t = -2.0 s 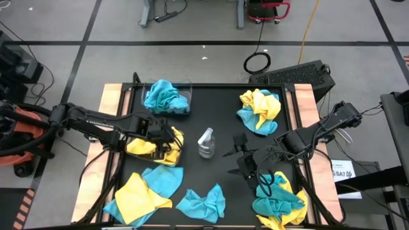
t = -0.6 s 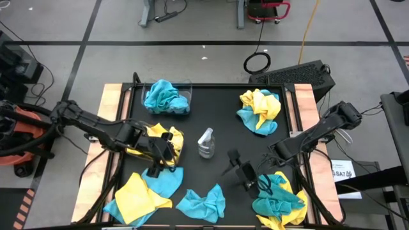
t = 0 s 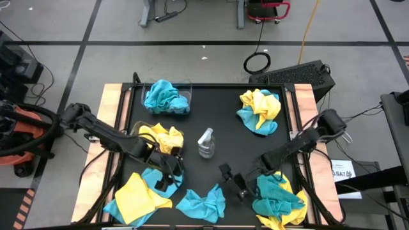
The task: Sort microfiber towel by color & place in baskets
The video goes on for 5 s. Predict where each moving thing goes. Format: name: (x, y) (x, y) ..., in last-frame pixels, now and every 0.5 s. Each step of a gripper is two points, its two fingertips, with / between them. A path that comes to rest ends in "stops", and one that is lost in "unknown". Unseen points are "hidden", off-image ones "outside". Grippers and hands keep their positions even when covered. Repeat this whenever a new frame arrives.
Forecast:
crumpled blue towel: (203, 205) (203, 205) (203, 205) (201, 205) (204, 197) (207, 190) (207, 185) (207, 179) (205, 173) (185, 143) (172, 113)
left gripper: (171, 186)/(181, 171) (176, 197)/(186, 181) (180, 204)/(189, 190) (183, 201)/(191, 190) (191, 198)/(199, 183) (199, 194)/(207, 176) (194, 190)/(202, 173) (188, 186)/(197, 170) (182, 176)/(190, 165) (174, 140)/(176, 136) (166, 112)/(168, 110)
right gripper: (218, 186)/(231, 197) (214, 193)/(224, 204) (210, 197)/(219, 208) (211, 195)/(217, 204) (213, 187)/(217, 194) (215, 178)/(217, 184) (216, 178)/(218, 182) (217, 178)/(218, 181) (221, 179)/(222, 183) (228, 182)/(230, 189) (230, 182)/(232, 190)

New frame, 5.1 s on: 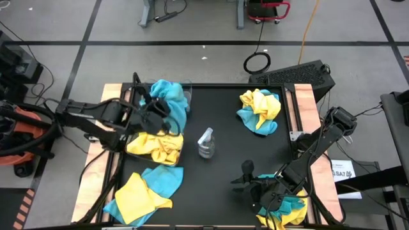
crumpled blue towel: (170, 107) (165, 93) (164, 87) (165, 89) (170, 111) (178, 146) (190, 163) (196, 170) (198, 173) (204, 175) (215, 174)
left gripper: (164, 107)/(166, 105) (164, 92)/(164, 89) (164, 82)/(164, 79) (165, 82)/(164, 79) (169, 103)/(168, 100) (175, 136)/(176, 133) (184, 158)/(186, 155) (189, 167)/(190, 164) (189, 168)/(190, 165) (189, 175)/(190, 165) (194, 183)/(195, 165)
right gripper: (230, 182)/(232, 190) (231, 182)/(232, 190) (231, 183)/(232, 191) (232, 184)/(234, 192) (228, 185)/(231, 193) (221, 185)/(225, 194) (211, 179)/(213, 194) (204, 175)/(206, 192) (206, 181)/(207, 190) (221, 179)/(222, 182) (235, 169)/(236, 172)

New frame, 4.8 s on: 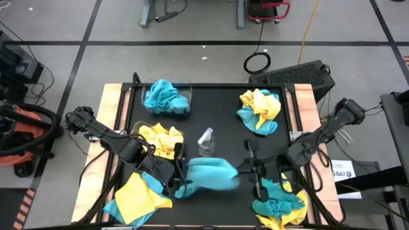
crumpled blue towel: (210, 174) (221, 173) (230, 178) (234, 194) (228, 187) (231, 176) (225, 168) (214, 155) (196, 124) (186, 96) (180, 86)
left gripper: (190, 182)/(189, 165) (201, 184)/(204, 164) (209, 187)/(216, 167) (212, 194)/(224, 175) (212, 193)/(223, 174) (222, 180)/(226, 167) (220, 168)/(221, 163) (206, 149)/(206, 146) (186, 119)/(186, 116) (180, 94)/(179, 91) (178, 80)/(176, 77)
right gripper: (235, 171)/(235, 174) (236, 167)/(237, 170) (235, 165)/(236, 168) (231, 165)/(232, 168) (230, 162)/(231, 166) (230, 160)/(230, 163) (230, 165)/(232, 170) (229, 168)/(230, 174) (226, 160)/(227, 170) (230, 158)/(231, 174) (236, 171)/(237, 185)

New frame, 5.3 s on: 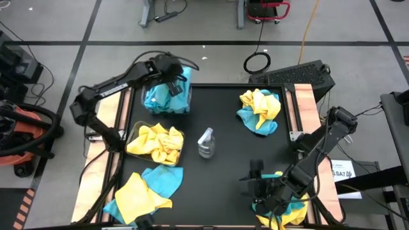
crumpled blue towel: (178, 89) (175, 98) (173, 101) stops
left gripper: (177, 79)/(175, 77) (171, 92)/(169, 89) (169, 98)/(166, 95) (169, 102)/(164, 96) (166, 100)/(159, 90) (158, 103)/(154, 90) (151, 123)/(154, 109) (149, 152)/(157, 139) (144, 177)/(157, 165) (139, 194)/(155, 183) (135, 200)/(151, 189)
right gripper: (239, 180)/(240, 194) (238, 183)/(240, 197) (238, 183)/(239, 197) (238, 183)/(239, 197) (238, 183)/(239, 197) (237, 184)/(239, 197) (236, 185)/(238, 198) (235, 185)/(237, 199) stops

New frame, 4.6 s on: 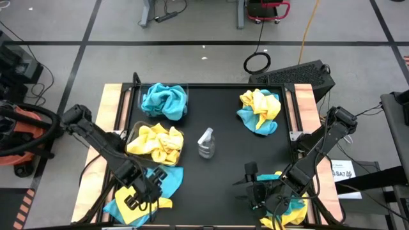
yellow towel: (139, 199) (139, 199) (139, 199) (139, 198) (153, 189) (157, 172) (160, 156) (163, 142) (161, 143) stops
left gripper: (138, 197)/(155, 187) (134, 201)/(151, 189) (134, 202)/(146, 194) (138, 199)/(141, 197) (148, 194)/(151, 192) (154, 177)/(157, 175) (160, 160)/(162, 157) (165, 147)/(167, 144) (163, 148)/(165, 145) (161, 150)/(164, 144) (161, 151)/(165, 141)

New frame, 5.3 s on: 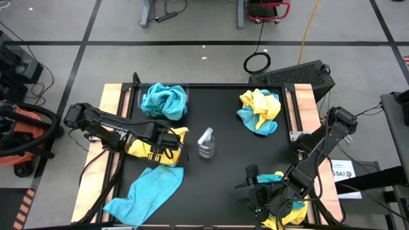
blue towel: (146, 195) (146, 195) (146, 195) (146, 195) (146, 195) (146, 195) (145, 195) (162, 192) (189, 186) (209, 181) (214, 176)
left gripper: (162, 150)/(167, 137) (159, 149)/(165, 135) (152, 170)/(161, 157) (147, 189)/(157, 176) (144, 200)/(154, 186) (142, 204)/(152, 189) (143, 201)/(149, 193) (161, 193)/(163, 190) (184, 184)/(186, 180) (202, 177)/(204, 174) (211, 175)/(213, 172)
right gripper: (234, 188)/(237, 201) (234, 188)/(237, 201) (233, 186)/(237, 200) (233, 186)/(236, 199) (233, 187)/(236, 199) (233, 187)/(236, 199) (233, 187)/(236, 199) (231, 189)/(235, 201) (226, 187)/(230, 201) (216, 175)/(218, 190) (211, 166)/(215, 185)

